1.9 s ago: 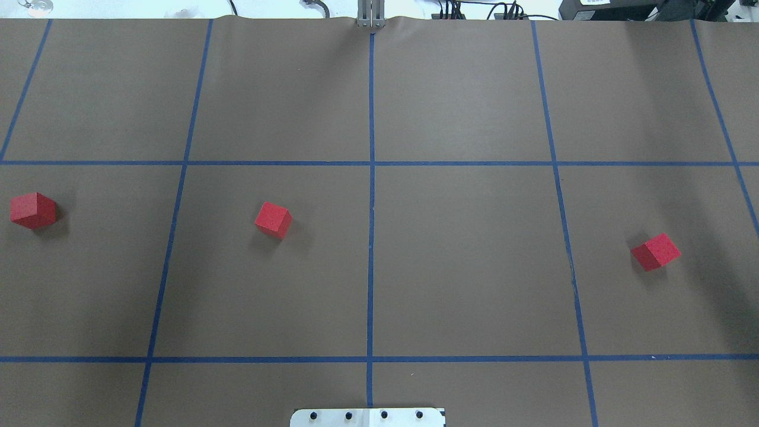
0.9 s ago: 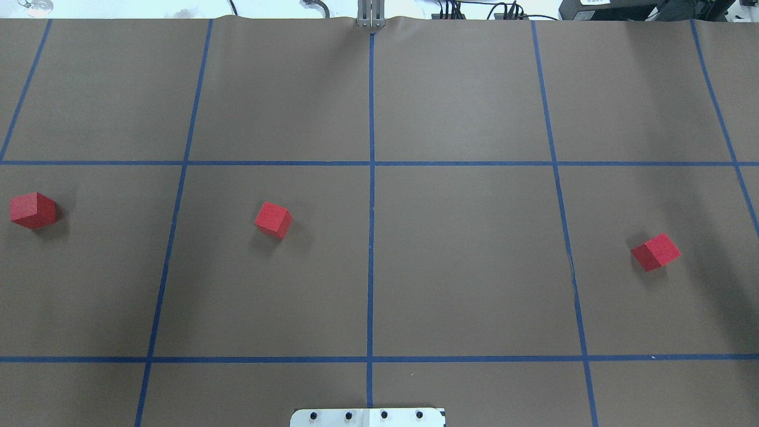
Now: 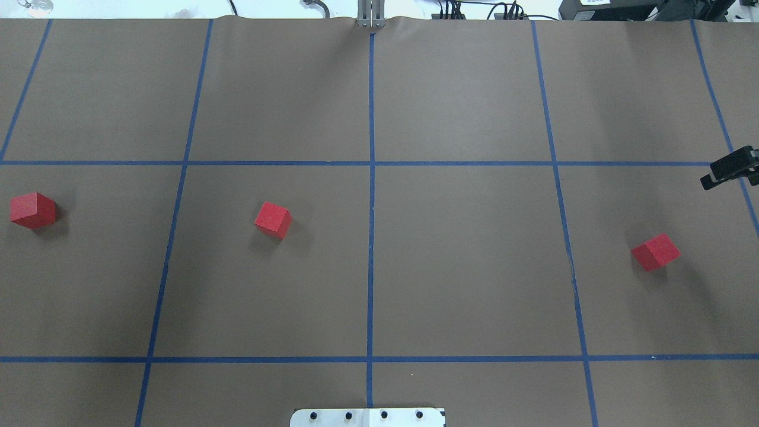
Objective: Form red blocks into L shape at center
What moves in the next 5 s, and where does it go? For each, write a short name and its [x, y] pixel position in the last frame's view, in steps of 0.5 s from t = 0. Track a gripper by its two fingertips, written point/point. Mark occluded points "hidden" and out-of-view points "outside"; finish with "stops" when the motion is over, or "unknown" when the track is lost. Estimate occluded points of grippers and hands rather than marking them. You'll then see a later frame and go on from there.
red block: [655, 253] [655, 253] [654, 253] [653, 252] [652, 249] [615, 241] [526, 230] [440, 230] [385, 231] [378, 234] [372, 236]
robot's left gripper: outside outside outside outside outside outside outside outside outside [40, 132]/[81, 136] [132, 151]/[172, 161]
robot's right gripper: [705, 185]/[749, 181] [680, 233]/[717, 218] [666, 255]/[701, 235] [651, 257]/[685, 236] [648, 256]/[671, 242] [624, 242]/[645, 233] [492, 226]/[517, 226] [397, 228]/[423, 231] [375, 228]/[400, 232] [369, 231]/[394, 236] [362, 234]/[387, 238]

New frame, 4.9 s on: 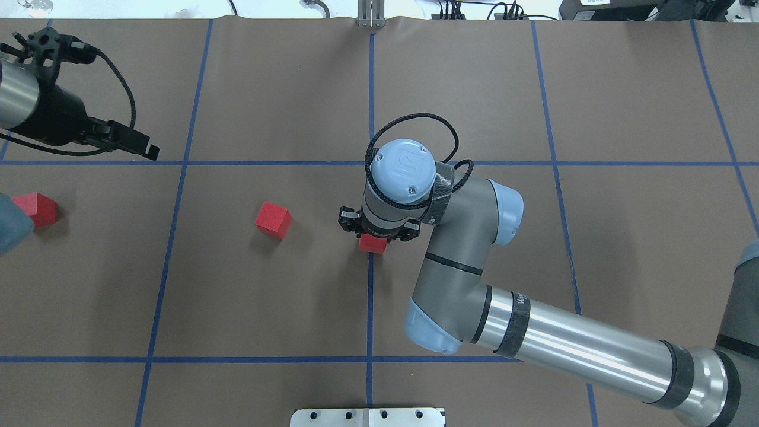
red block: [273, 221] [273, 221] [273, 221] [273, 221] [273, 221] [279, 218] [317, 203] [370, 182] [381, 191] [378, 196] [374, 202]
robot's left gripper: [116, 147]/[157, 155] [176, 161]/[216, 173] [223, 182]/[263, 193] [254, 208]/[295, 218] [254, 210]/[294, 221] [265, 210]/[288, 216] [305, 195]/[330, 197] [360, 174]/[385, 174] [370, 183]/[395, 183] [365, 186]/[389, 188] [360, 191]/[385, 193]
robot's right gripper: [363, 234]/[388, 238] [358, 233]/[387, 238] [355, 217]/[401, 224] [444, 196]/[489, 203] [468, 198]/[513, 203] [479, 200]/[524, 206] [524, 201]/[570, 206] [564, 198]/[611, 202] stops

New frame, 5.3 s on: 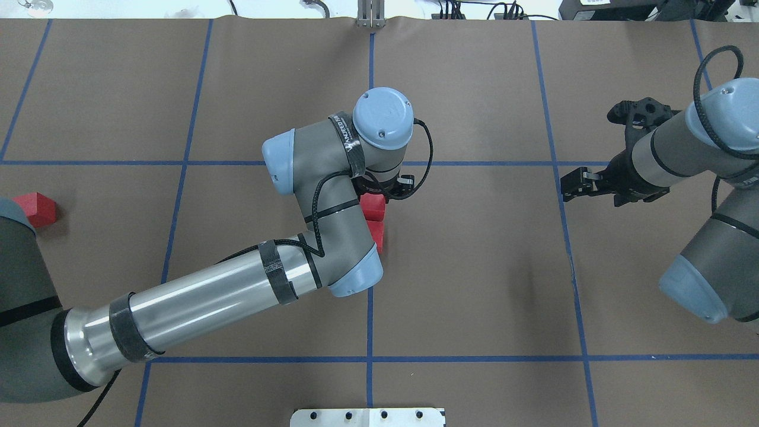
robot's left gripper: [361, 196]/[385, 198] [362, 201]/[386, 204] [362, 202]/[386, 204] [362, 202]/[386, 205] [362, 203]/[386, 205] [359, 205]/[383, 207] [355, 200]/[398, 204] [328, 189]/[374, 192] [199, 172]/[244, 182] [53, 155]/[97, 161] outside/[25, 164]

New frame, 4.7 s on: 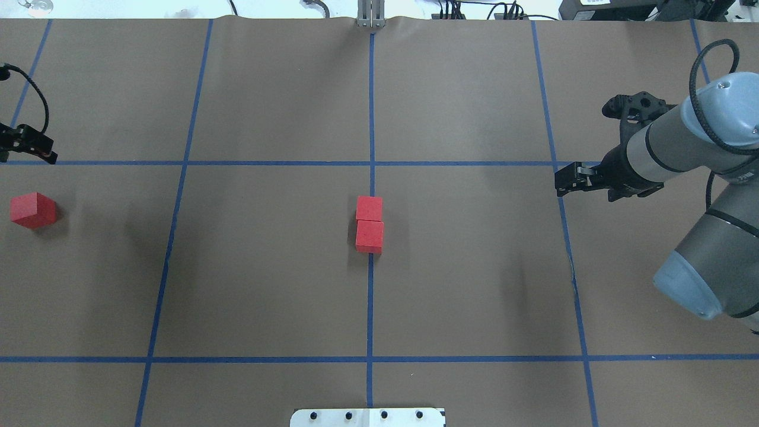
red block: [33, 210] [33, 210] [33, 210] [33, 210] [33, 210] [33, 210] [33, 210] [40, 203] [100, 183] [213, 187] [297, 192]
robot's left gripper: [10, 158]/[55, 161] outside/[15, 170] outside/[9, 173] outside/[13, 173] outside/[42, 191] [5, 215]/[48, 200] [8, 214]/[49, 200] [25, 207]/[50, 198] [80, 180]/[104, 165] [204, 199]/[220, 175] [289, 204]/[297, 180]

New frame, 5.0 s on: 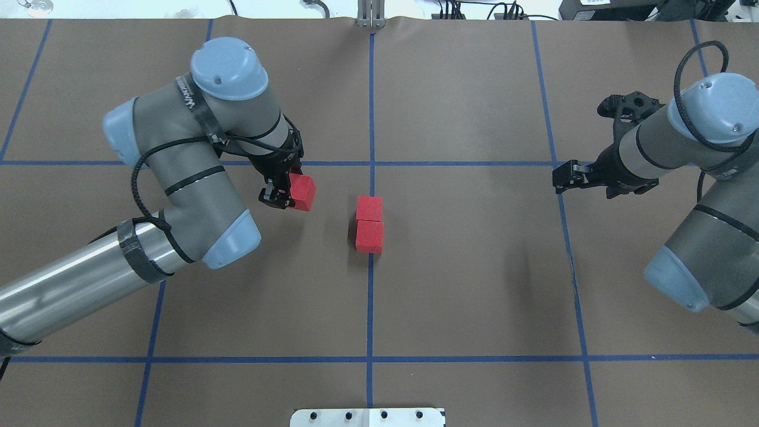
red block: [299, 192] [329, 203] [335, 205] [337, 206] [340, 206] stops
robot's left gripper: [290, 204]/[298, 181] [323, 214]/[329, 192] [330, 214]/[336, 192] [332, 216]/[338, 193] [334, 217]/[340, 194] stops

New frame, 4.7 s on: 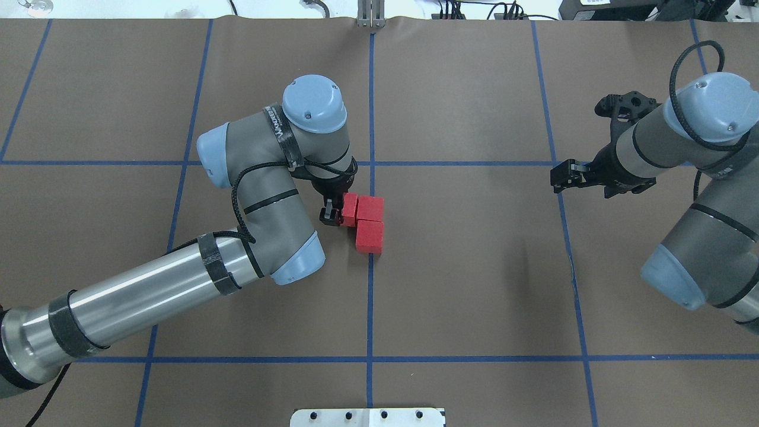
robot's left gripper: [339, 220]/[344, 197] [339, 220]/[344, 198] [338, 226]/[347, 189] [336, 221]/[346, 182] [304, 231]/[318, 191] [260, 222]/[281, 183] [127, 219]/[169, 185] outside/[23, 186] outside outside outside
robot's right gripper: [558, 189]/[604, 193] [558, 189]/[604, 193] [558, 189]/[604, 193] [556, 188]/[602, 192] [554, 187]/[599, 191] [565, 171]/[610, 176] [606, 144]/[652, 149] [677, 129]/[723, 133] [750, 127]/outside outside outside

